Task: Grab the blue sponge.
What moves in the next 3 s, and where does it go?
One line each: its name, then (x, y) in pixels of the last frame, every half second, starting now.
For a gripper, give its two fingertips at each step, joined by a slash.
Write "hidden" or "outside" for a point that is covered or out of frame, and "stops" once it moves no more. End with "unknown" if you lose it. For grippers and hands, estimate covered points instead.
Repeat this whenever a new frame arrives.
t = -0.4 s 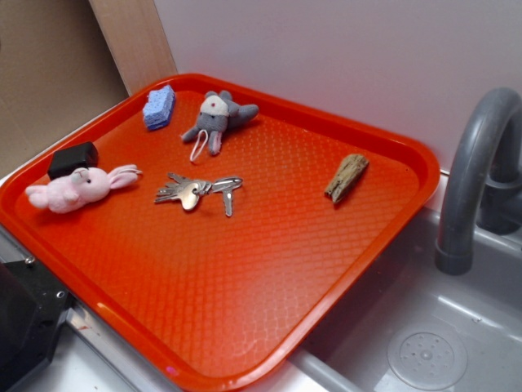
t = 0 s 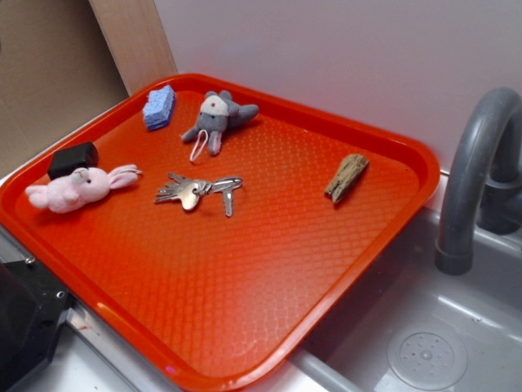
blue sponge: (159, 107) (159, 107) (159, 107) (159, 107) (159, 107) (154, 106) (146, 104)
robot's right gripper: outside (10, 31)/(55, 43) (70, 19)/(129, 21) (85, 39)/(142, 40) (103, 73)/(156, 74) (121, 101)/(169, 100) (138, 111)/(171, 110)

